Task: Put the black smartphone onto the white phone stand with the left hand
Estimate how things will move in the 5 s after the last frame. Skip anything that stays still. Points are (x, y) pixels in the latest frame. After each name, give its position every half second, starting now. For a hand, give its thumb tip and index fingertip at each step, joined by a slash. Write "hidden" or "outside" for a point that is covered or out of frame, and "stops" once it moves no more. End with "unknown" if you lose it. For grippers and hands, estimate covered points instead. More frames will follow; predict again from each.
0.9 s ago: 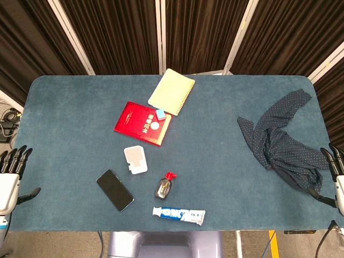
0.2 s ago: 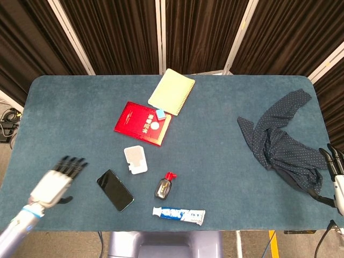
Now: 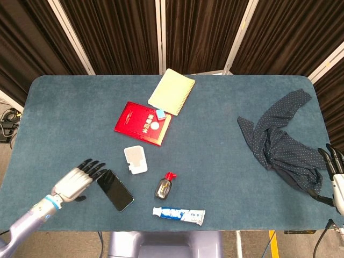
black smartphone: (115, 190) (115, 190) (115, 190) (112, 191) (107, 182) (108, 156) (124, 141) (130, 146) (131, 148) stops
left robot hand: (85, 197)/(106, 170) (99, 198)/(120, 177) (103, 198)/(124, 181) (101, 197)/(119, 180) (97, 188)/(114, 171) (99, 160)/(117, 149) (117, 151)/(139, 145) (121, 154)/(145, 150) (122, 156)/(146, 152) (125, 158)/(150, 152) (125, 161)/(159, 144)
right robot hand: (308, 190)/(319, 149) (307, 190)/(318, 149) (307, 190)/(318, 149) (307, 190)/(317, 149) (307, 190)/(317, 149) (309, 189)/(320, 148) (313, 188)/(327, 147) stops

